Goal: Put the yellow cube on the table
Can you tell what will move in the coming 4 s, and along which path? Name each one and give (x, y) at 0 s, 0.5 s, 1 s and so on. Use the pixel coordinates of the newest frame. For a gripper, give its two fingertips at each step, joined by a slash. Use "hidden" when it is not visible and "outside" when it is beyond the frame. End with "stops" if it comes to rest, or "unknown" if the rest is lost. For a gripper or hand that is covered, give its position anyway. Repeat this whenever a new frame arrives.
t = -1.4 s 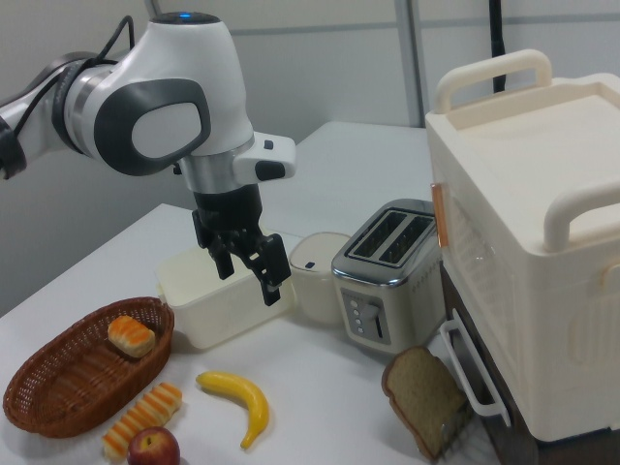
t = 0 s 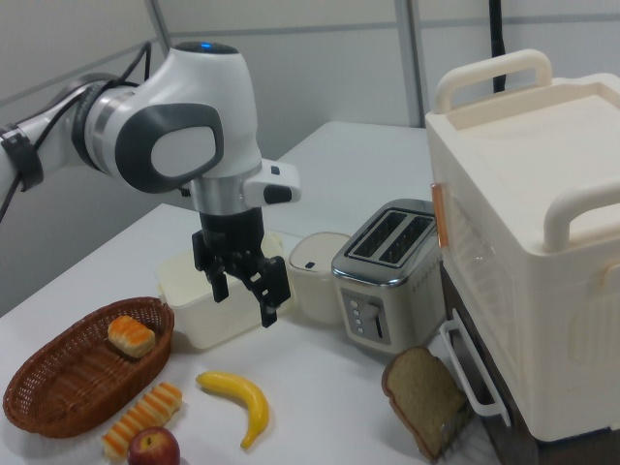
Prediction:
yellow cube: hidden hidden hidden hidden hidden hidden (295, 410) (307, 414) (319, 419)
gripper: (269, 322)/(225, 300) (272, 347)/(225, 326) (345, 410)/(290, 389) outside outside outside (317, 415)/(289, 407) (323, 397)/(283, 384) (264, 319)/(223, 307)

